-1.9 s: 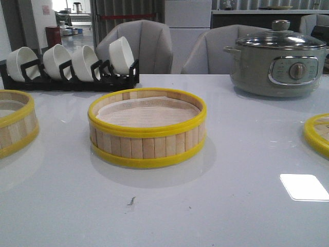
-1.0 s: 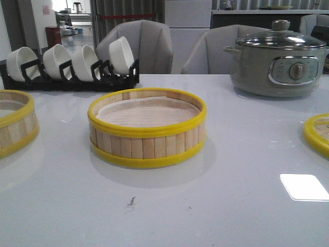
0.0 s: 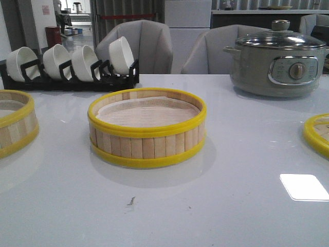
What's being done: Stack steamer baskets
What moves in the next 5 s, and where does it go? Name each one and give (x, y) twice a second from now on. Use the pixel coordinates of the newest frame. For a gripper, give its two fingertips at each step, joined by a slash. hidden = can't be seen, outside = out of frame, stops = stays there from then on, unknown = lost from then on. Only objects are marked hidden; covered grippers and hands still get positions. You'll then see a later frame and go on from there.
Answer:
left gripper: outside outside outside outside outside outside outside outside outside (0, 77)/(16, 86) (1, 104)/(31, 116)

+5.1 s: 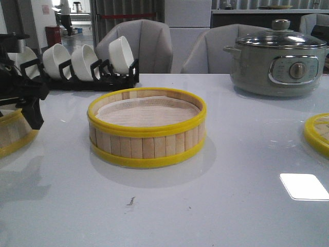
bamboo steamer basket with yellow rims: (14, 122) (14, 124) (47, 70) (137, 83) (140, 91) (143, 94) (145, 98) stops
left gripper: (2, 116)/(38, 129) (16, 114)/(30, 123) (82, 46)/(97, 54) (181, 59)/(197, 69) (187, 78)/(202, 88) (190, 83)/(205, 93) (190, 89)/(207, 99) (189, 88)/(210, 98) outside outside outside

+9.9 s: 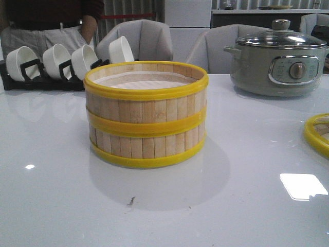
woven steamer lid with yellow rim: (319, 134) (319, 134) (317, 133) (306, 102) (250, 49) (175, 50) (153, 69) (147, 74) stops
right gripper: outside outside outside outside (250, 30)/(265, 28) (170, 29)/(185, 27) (147, 49)/(162, 47) (140, 54)/(156, 51) (139, 54)/(156, 51) outside outside

